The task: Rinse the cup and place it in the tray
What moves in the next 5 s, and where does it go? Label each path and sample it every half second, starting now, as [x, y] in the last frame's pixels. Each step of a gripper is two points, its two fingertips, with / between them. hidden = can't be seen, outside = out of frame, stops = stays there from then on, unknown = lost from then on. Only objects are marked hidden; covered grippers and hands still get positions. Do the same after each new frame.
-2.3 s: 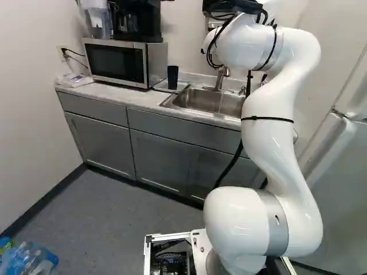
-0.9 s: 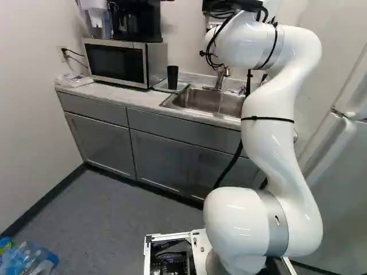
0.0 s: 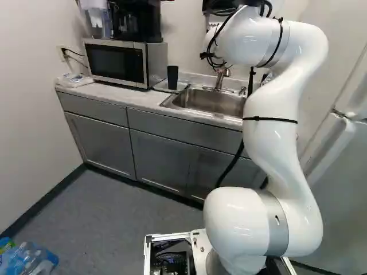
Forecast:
metal faucet handle: [222, 65] [222, 65] [222, 65] [222, 64] [222, 64] [222, 64] [222, 64] [223, 64] [226, 64] [228, 64] [230, 64]
black gripper with orange tips: [207, 59]/[228, 63] [207, 58]/[228, 62] [209, 61]/[230, 65] [212, 64]/[233, 69] [214, 68]/[235, 72] [216, 80]/[241, 82] [217, 87]/[242, 91] stops

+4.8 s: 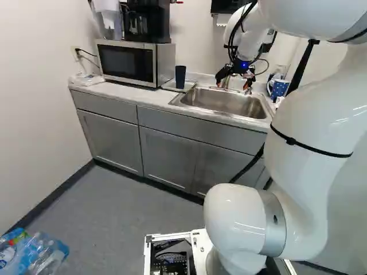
metal faucet handle: [230, 64] [223, 63] [207, 61] [191, 60] stops
black gripper with orange tips: [218, 87]/[244, 89] [218, 87]/[244, 89] [218, 87]/[244, 89] [218, 87]/[244, 89] [218, 87]/[244, 89] [218, 87]/[244, 89] [217, 88]/[243, 90] [215, 90]/[241, 92] [211, 94]/[237, 95] [206, 99]/[231, 103] [200, 106]/[225, 110]

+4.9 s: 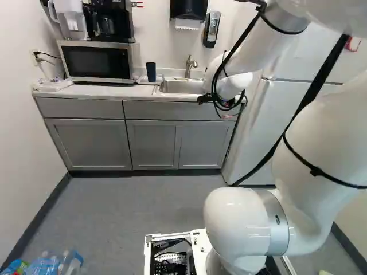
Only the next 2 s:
black gripper with orange tips: [201, 104]/[226, 108] [197, 112]/[223, 116] [193, 119]/[220, 123] [190, 124]/[218, 127] [189, 127]/[217, 130]

